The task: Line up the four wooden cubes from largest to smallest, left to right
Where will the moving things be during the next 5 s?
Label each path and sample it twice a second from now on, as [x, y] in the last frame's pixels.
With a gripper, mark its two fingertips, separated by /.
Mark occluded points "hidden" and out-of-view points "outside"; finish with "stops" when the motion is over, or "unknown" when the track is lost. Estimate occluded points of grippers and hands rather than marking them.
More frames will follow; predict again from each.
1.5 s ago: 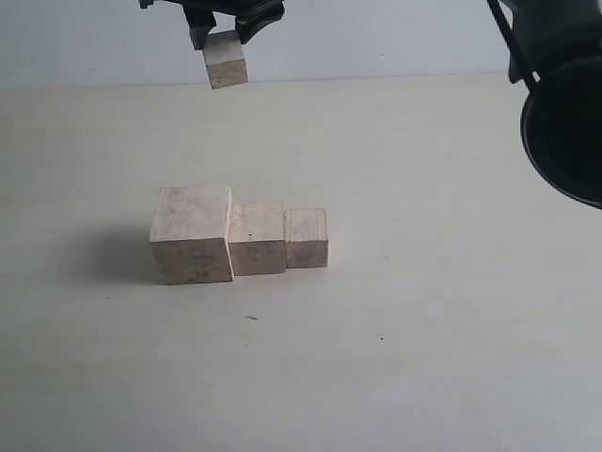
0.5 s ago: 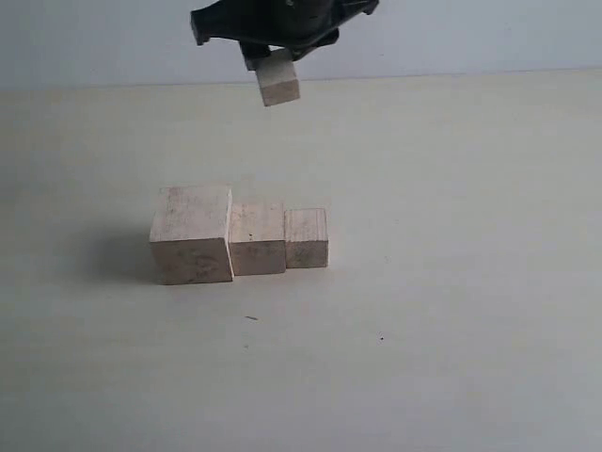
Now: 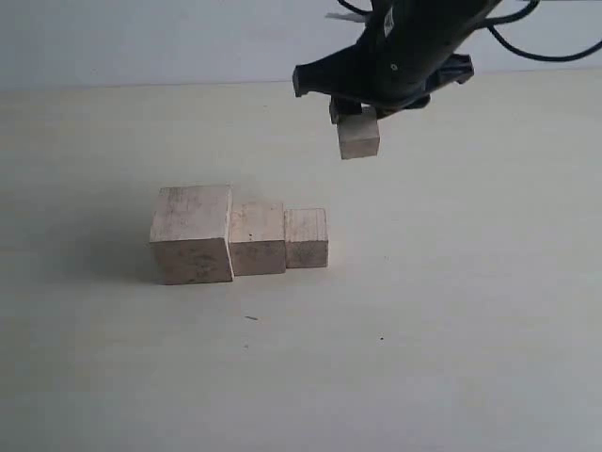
smallest wooden cube: [358, 134] [355, 175] [352, 215] [353, 236] [349, 235] stops
robot's right gripper: [332, 118]/[374, 115] [341, 170]/[382, 170] [335, 213]/[373, 213] [330, 220]/[368, 220] [324, 220]/[373, 220] [329, 194]/[375, 192] [366, 192]/[398, 190] [358, 194]/[390, 191] [354, 207]/[385, 205] [355, 205]/[384, 201] [379, 222]/[409, 220]

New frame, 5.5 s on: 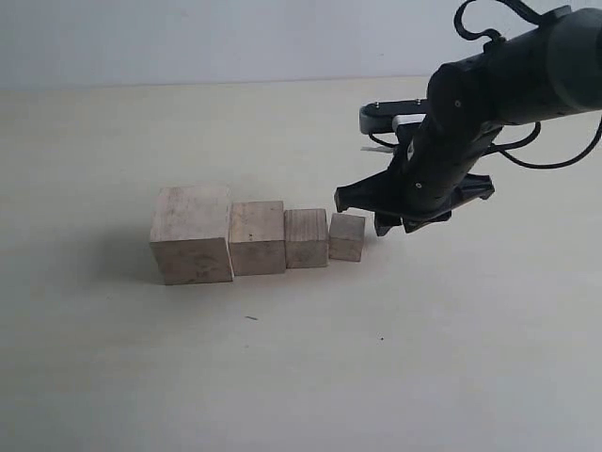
robot's right gripper: [377, 230]/[407, 228] [360, 228]/[388, 225] [357, 229]/[385, 225] [359, 225]/[388, 221] [376, 166]/[407, 162] [400, 76]/[429, 72] [442, 41]/[443, 41] outside outside outside outside

